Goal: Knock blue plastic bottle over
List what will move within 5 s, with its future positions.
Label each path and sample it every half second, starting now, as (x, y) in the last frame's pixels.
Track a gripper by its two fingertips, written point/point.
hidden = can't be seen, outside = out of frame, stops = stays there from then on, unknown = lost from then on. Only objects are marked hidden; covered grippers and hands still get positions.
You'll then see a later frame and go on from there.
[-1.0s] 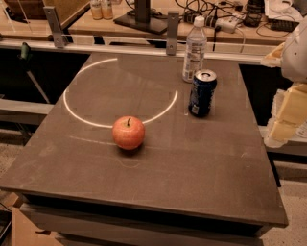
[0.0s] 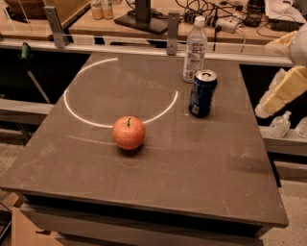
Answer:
clear plastic water bottle: (195, 51) (195, 51) (195, 51) (195, 51) (195, 51) (195, 51) (195, 51) (193, 49) (189, 43) (194, 35) (194, 42)
robot gripper: (260, 113)/(267, 48) (245, 86)/(266, 32) (236, 73)/(264, 27) (231, 71)/(261, 30) (219, 69)/(251, 38) (204, 68)/(229, 42) (190, 67)/(207, 47) (180, 64)/(190, 48) (177, 55)/(183, 43) (188, 50)/(190, 37) (194, 57)/(190, 42)

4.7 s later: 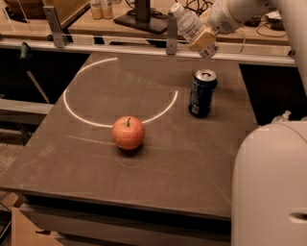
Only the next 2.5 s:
clear plastic water bottle: (196, 32) (194, 47) (192, 62) (188, 74) (185, 79) (186, 89)
dark blue soda can: (202, 93) (202, 93) (202, 93) (203, 94) (203, 95) (207, 100)
robot gripper: (191, 49)/(192, 35) (195, 61)/(189, 46) (200, 73)/(186, 58) (193, 86)/(181, 70) (189, 94)/(178, 77) (193, 89)/(172, 59)

